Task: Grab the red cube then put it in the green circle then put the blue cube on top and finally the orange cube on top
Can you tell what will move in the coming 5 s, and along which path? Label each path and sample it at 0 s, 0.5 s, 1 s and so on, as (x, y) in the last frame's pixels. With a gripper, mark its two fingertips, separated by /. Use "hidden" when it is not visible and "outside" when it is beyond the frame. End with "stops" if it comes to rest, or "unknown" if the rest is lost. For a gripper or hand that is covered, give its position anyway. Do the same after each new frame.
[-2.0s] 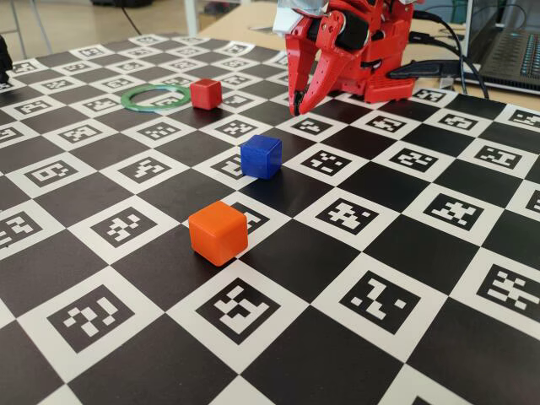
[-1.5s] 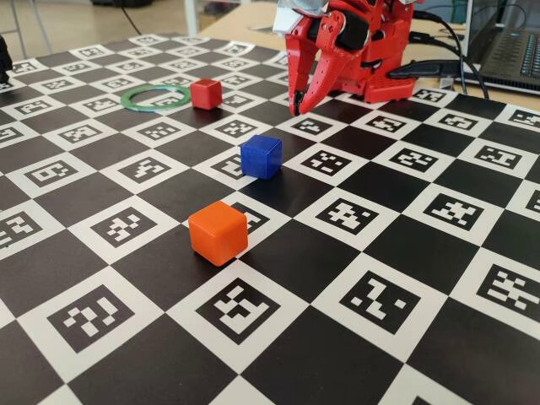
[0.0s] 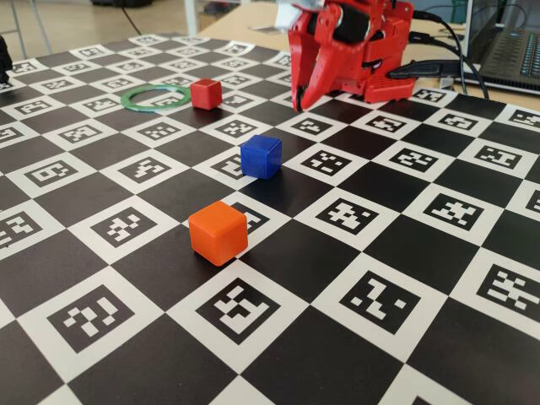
red cube: (206, 94) (206, 94) (206, 94) (206, 94) (206, 94) (206, 94) (206, 94) (206, 94) (203, 81) (199, 63) (195, 46)
red robot gripper: (304, 110)/(297, 111) (292, 34)/(287, 35) outside outside (182, 71)/(232, 59) (175, 94)/(225, 82) (174, 108)/(222, 93) (179, 112)/(221, 95) (179, 97)/(216, 83) (179, 79)/(211, 68) (179, 60)/(205, 52)

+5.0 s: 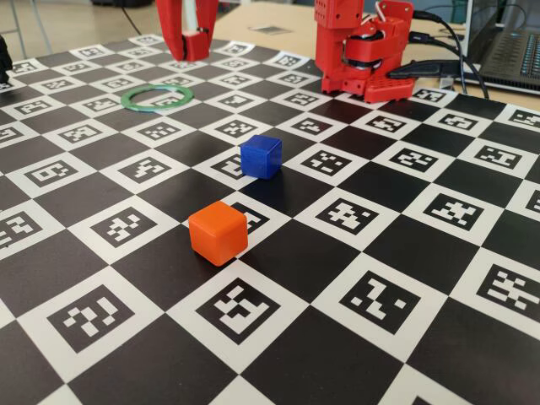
red cube: (195, 46) (170, 34) (156, 63) (149, 71) (146, 77) (150, 81) (155, 85) stops
red robot gripper: (179, 60)/(205, 52) (154, 47)/(181, 40) (140, 76)/(166, 68) (133, 83)/(159, 76) (131, 90)/(157, 82) (136, 95)/(162, 86) (140, 99)/(167, 89) (137, 102)/(169, 91) (128, 100)/(170, 88) (117, 70)/(168, 60) (125, 48)/(184, 38)

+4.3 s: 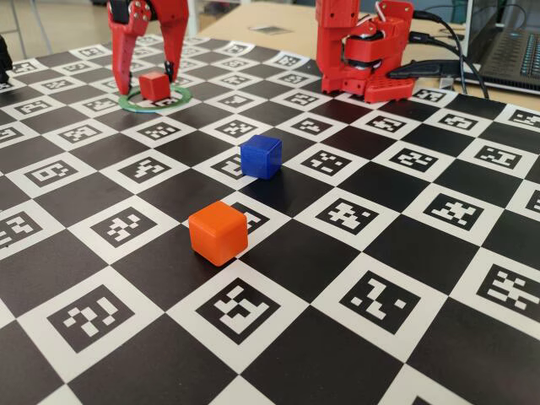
blue cube: (261, 157) (261, 157) (261, 157) (261, 157) (261, 157) (261, 157) (261, 157) (261, 157) (261, 157) (269, 144) (242, 101)
red robot gripper: (124, 95)/(171, 83) (105, 33)/(163, 25) (154, 70)/(215, 57) (202, 108)/(268, 89) (221, 162)/(280, 135) (227, 183)/(283, 152) (227, 186)/(279, 154) (225, 187)/(274, 153) (229, 188)/(273, 153) (248, 170)/(277, 140) (227, 122)/(250, 101)

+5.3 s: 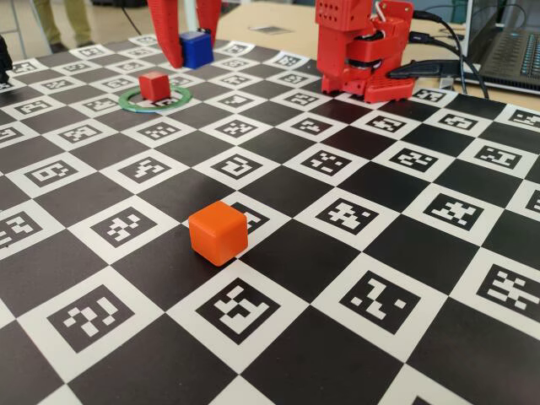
blue cube: (195, 50) (164, 24) (151, 31) (142, 40) (147, 53) (149, 59) (150, 61) stops
red robot gripper: (177, 68)/(206, 54) (146, 37)/(175, 30) (133, 44)/(162, 37) (124, 53)/(154, 45) (130, 66)/(159, 58) (132, 72)/(160, 64) (133, 73)/(161, 66) (134, 76)/(163, 68) (131, 69)/(174, 61) (127, 62)/(184, 54) (124, 56)/(195, 47)

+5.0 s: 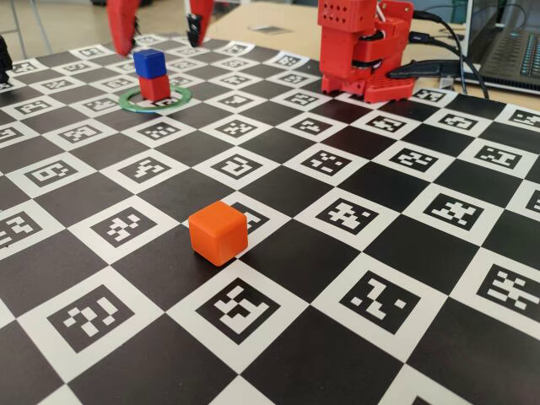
orange cube: (218, 233) (218, 233) (218, 233) (218, 233) (218, 233) (219, 232) (223, 230) (221, 213) (202, 135) (183, 57) (167, 12)
red robot gripper: (124, 56)/(195, 47) (143, 139)/(228, 114) (155, 213)/(252, 175) (144, 248)/(244, 205) (143, 266)/(243, 219) (152, 269)/(242, 224) (180, 264)/(243, 225) (198, 243)/(240, 211) (182, 159)/(218, 136) (166, 75)/(196, 61) (151, 26)/(178, 18)

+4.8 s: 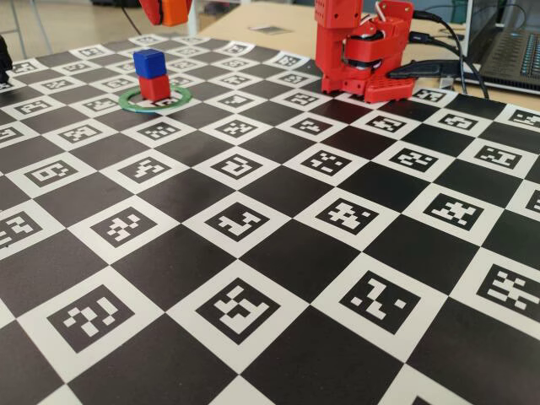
orange cube: (172, 10) (159, 14) (149, 24) (147, 35) (147, 39) stops
red robot gripper: (156, 24)/(183, 16) (143, 29)/(171, 21) (132, 38)/(161, 31) (131, 50)/(160, 43) (130, 49)/(161, 43) (122, 26)/(166, 23) (114, 3)/(171, 4) (176, 47)/(206, 49) (238, 92)/(240, 93) (269, 104)/(264, 106) (292, 109)/(286, 110)

